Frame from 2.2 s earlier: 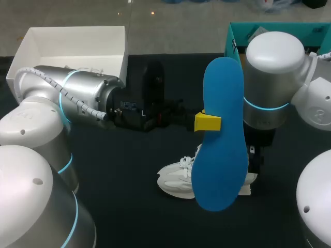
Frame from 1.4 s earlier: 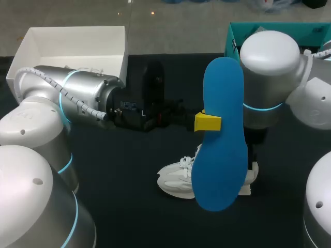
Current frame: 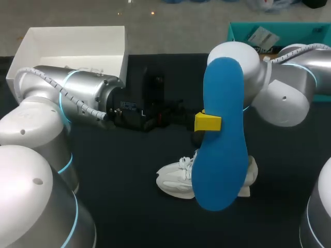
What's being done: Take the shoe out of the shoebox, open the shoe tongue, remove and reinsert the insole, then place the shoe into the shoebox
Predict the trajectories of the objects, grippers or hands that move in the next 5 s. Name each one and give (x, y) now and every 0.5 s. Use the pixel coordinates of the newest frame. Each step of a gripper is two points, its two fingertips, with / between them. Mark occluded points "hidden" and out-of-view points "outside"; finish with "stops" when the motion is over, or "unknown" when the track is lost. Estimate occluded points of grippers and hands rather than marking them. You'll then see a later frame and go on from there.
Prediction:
white sneaker: (208, 177) (208, 177) (208, 176) (205, 158) (206, 156) (204, 158) (200, 160) stops
robot's right gripper: (222, 170)/(219, 151) (220, 162)/(220, 161) (220, 161)/(220, 160) (221, 151)/(221, 150) (221, 149)/(222, 149) (212, 151)/(213, 151) (210, 160)/(211, 161) (207, 159)/(210, 161) (223, 135)/(228, 146) (237, 123)/(239, 140) (252, 116)/(251, 135)

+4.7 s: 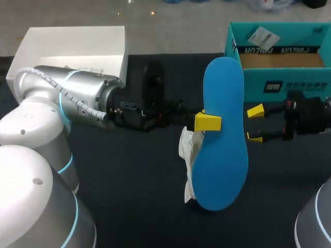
blue and black insole: (221, 136) (220, 136) (202, 123) (198, 123) (195, 124) (195, 130) (198, 136) (206, 140) (212, 143) (214, 143) (214, 150)
robot's left gripper: (221, 122)/(220, 123) (222, 127)/(221, 128) (202, 121)/(202, 123) (196, 115)/(196, 117) (194, 127)/(194, 129) (193, 125)/(193, 127) (193, 137)/(192, 138) (198, 146)/(198, 147) (210, 149)/(210, 150) (213, 149)/(212, 150) (207, 134)/(193, 150)
robot's right gripper: (247, 116)/(247, 136) (252, 116)/(251, 136) (252, 117)/(251, 136) (253, 117)/(252, 137) (253, 117)/(252, 136) (253, 117)/(252, 137) (252, 117)/(251, 136) (244, 109)/(242, 128) (230, 115)/(230, 123) (228, 124)/(228, 125) (229, 130)/(229, 131)

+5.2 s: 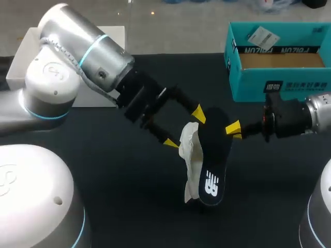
blue and black insole: (214, 154) (213, 155) (211, 159) (205, 159) (201, 157) (206, 159) (208, 154) (210, 154) (211, 152) (213, 149) (215, 148)
robot's left gripper: (203, 122)/(182, 144) (208, 113)/(181, 134) (203, 117)/(175, 132) (208, 110)/(177, 115) (216, 112)/(183, 111) (220, 113)/(188, 109) (221, 109)/(188, 107) (220, 107)/(188, 108) (225, 110)/(192, 111) (228, 107)/(194, 107) (230, 108)/(196, 107)
robot's right gripper: (227, 133)/(227, 133) (225, 133)/(225, 133) (221, 136)/(221, 136) (215, 135)/(215, 136) (212, 134)/(213, 135) (218, 136)/(218, 136) (220, 133)/(220, 133) (222, 132)/(222, 133) (222, 133)/(222, 133) (223, 127)/(223, 128) (226, 126)/(226, 127)

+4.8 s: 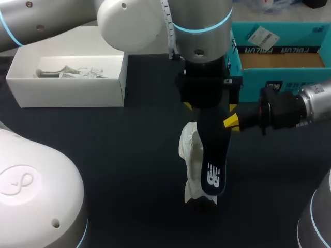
blue and black insole: (214, 148) (216, 148) (219, 148) (223, 147) (223, 145) (223, 137) (221, 137) (220, 137) (219, 136) (216, 138) (214, 140)
robot's left gripper: (229, 107)/(194, 106) (233, 102)/(198, 103) (227, 89)/(194, 100) (214, 84)/(187, 101) (208, 84)/(186, 104) (206, 99)/(190, 121) (210, 105)/(203, 123) (216, 111)/(214, 120) (217, 116)/(217, 118) (214, 118)/(214, 119) (212, 119)/(211, 121)
robot's right gripper: (225, 126)/(225, 127) (226, 126)/(226, 127) (231, 126)/(231, 126) (235, 124)/(235, 125) (234, 122)/(234, 123) (236, 111)/(236, 112) (233, 112)/(233, 112) (229, 115)/(229, 116) (231, 113)/(230, 116) (256, 116)/(259, 134) (261, 114)/(266, 134)

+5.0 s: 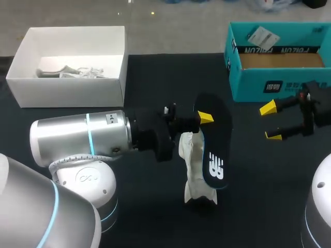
blue and black insole: (214, 140) (214, 142) (214, 142) (214, 142) (218, 149) (211, 152) (204, 164) (195, 179) (195, 181) (198, 179) (200, 177)
robot's left gripper: (212, 119)/(211, 121) (212, 122)/(212, 123) (210, 122)/(210, 123) (211, 121)/(211, 123) (214, 125)/(213, 126) (214, 140)/(214, 142) (210, 148)/(210, 150) (196, 170)/(195, 172) (193, 171)/(193, 173) (193, 174)/(192, 176) (200, 168)/(200, 170)
robot's right gripper: (261, 114)/(266, 134) (297, 119)/(305, 137) (311, 125)/(323, 139) (312, 130)/(325, 144) stops

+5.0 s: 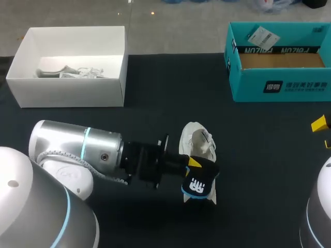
blue and black insole: (200, 177) (199, 176) (201, 172) (209, 172) (218, 171) (216, 172) (205, 176) (198, 176) (196, 172) (197, 169) (198, 170)
robot's left gripper: (200, 168)/(200, 170) (194, 167)/(193, 170) (200, 164)/(200, 167) (207, 167)/(206, 169) (215, 167)/(214, 169) (217, 163)/(216, 165) (201, 170)/(200, 173) (194, 173)/(193, 175) (193, 169)/(192, 171) (195, 167)/(194, 169) (199, 163)/(197, 169)

